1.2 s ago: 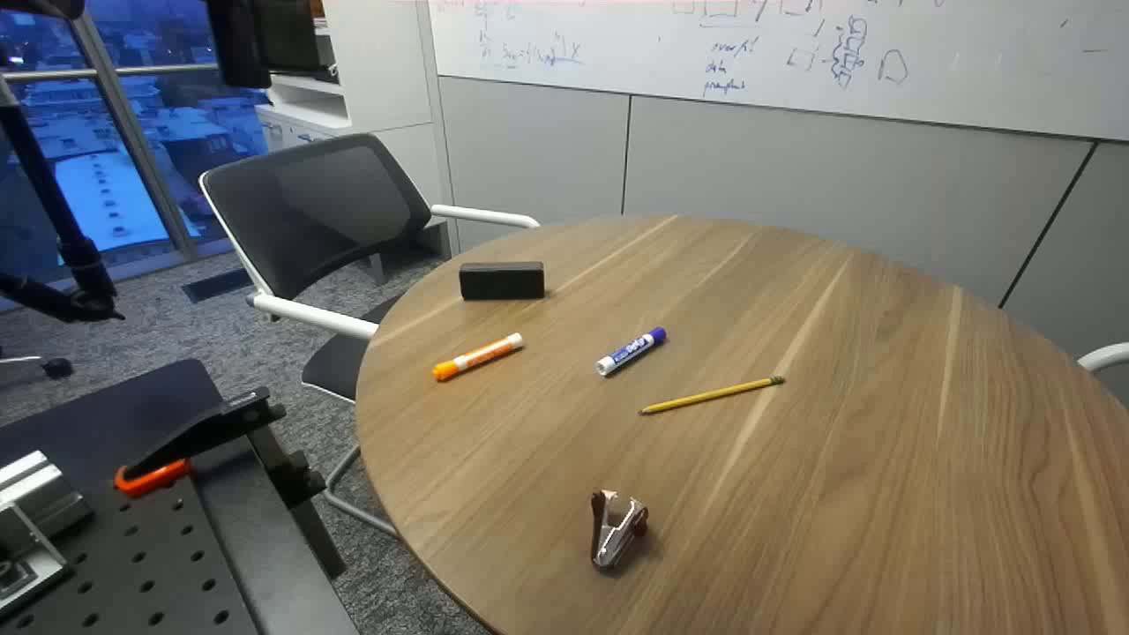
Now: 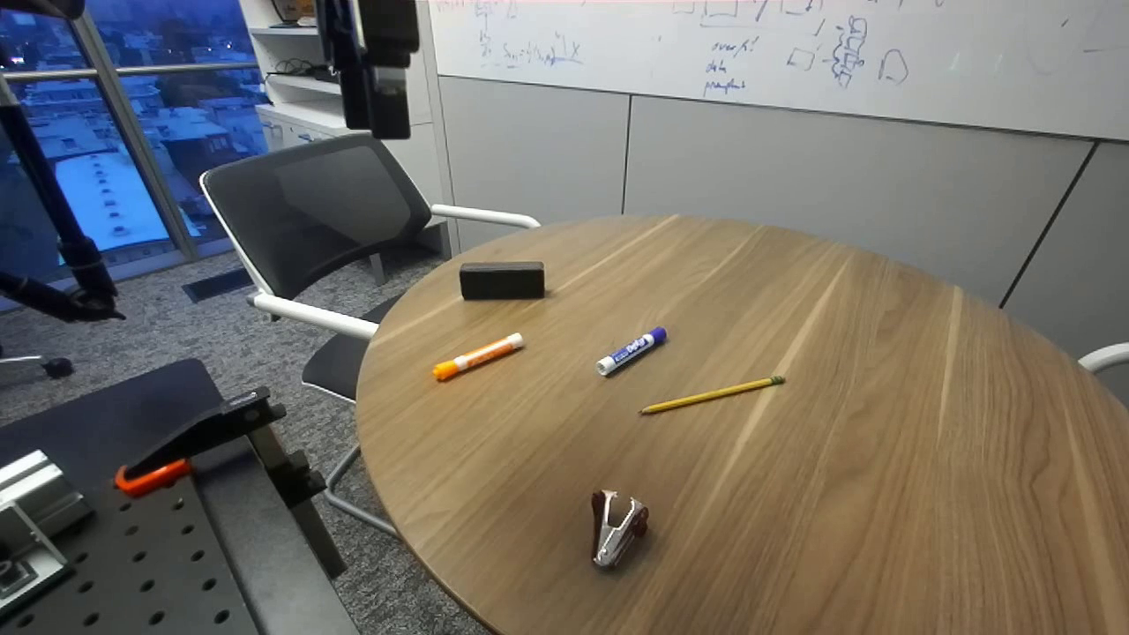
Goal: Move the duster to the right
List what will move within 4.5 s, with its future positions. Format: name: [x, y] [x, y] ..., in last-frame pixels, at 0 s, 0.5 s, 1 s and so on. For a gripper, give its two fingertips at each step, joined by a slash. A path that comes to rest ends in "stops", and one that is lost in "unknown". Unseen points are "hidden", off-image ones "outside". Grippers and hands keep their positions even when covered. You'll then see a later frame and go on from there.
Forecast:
black rectangular duster: [503, 280] [503, 280] [503, 280] [503, 280] [510, 268] [518, 256] [543, 239] [695, 229] [889, 372] [894, 464]
gripper: [394, 139]/[367, 131] [422, 187]/[413, 166] [479, 236]/[477, 212] [518, 265]/[520, 239] [514, 289]/[517, 266] [521, 275]/[522, 266] [551, 229]/[552, 223] [722, 206]/[723, 199] [920, 371]/[918, 357] [934, 497]/[933, 477]

